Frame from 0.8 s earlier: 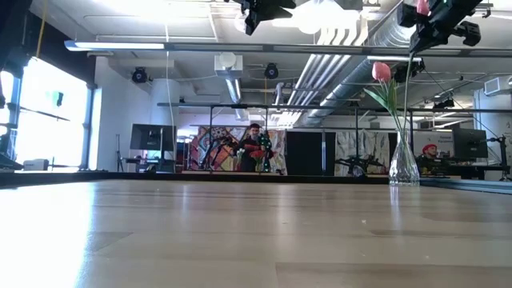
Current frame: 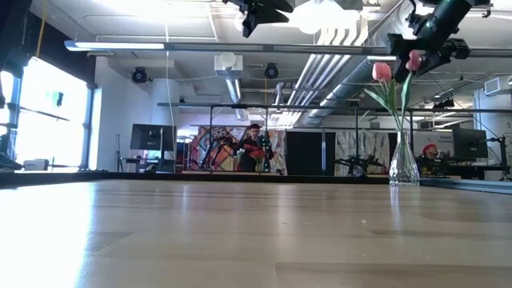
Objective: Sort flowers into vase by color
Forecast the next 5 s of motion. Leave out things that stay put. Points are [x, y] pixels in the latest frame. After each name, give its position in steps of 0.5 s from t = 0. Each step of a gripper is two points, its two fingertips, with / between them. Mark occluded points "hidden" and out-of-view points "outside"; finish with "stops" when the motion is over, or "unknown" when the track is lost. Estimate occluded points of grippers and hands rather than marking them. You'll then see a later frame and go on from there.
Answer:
pink tulip with green stem: [406, 106] [398, 106] stops
robot's left gripper: [288, 21]/[290, 13] outside outside outside outside outside [215, 25]/[215, 25] [199, 34]/[199, 34] [183, 31]/[183, 31] [166, 38]/[166, 38] [154, 45]/[154, 45]
robot's right gripper: [393, 74]/[413, 77] [379, 28]/[385, 40] outside outside outside outside outside outside [421, 1]/[421, 1] [405, 44]/[405, 44] [400, 52]/[400, 52]

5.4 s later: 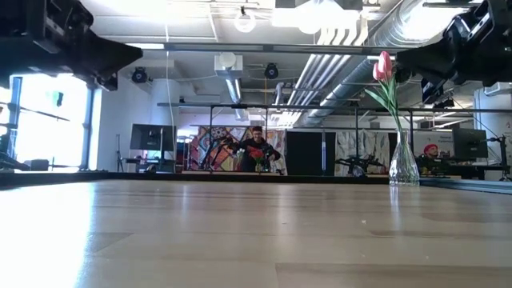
robot's left gripper: [145, 52]/[145, 52] [130, 60]/[130, 60] [133, 70]/[133, 70] [131, 67]/[131, 67] [129, 64]/[129, 64] [129, 64]/[129, 64] stops
robot's right gripper: [397, 58]/[397, 58] [393, 82]/[393, 82] [401, 58]/[401, 58] [410, 58]/[410, 58] [415, 47]/[415, 47] stops

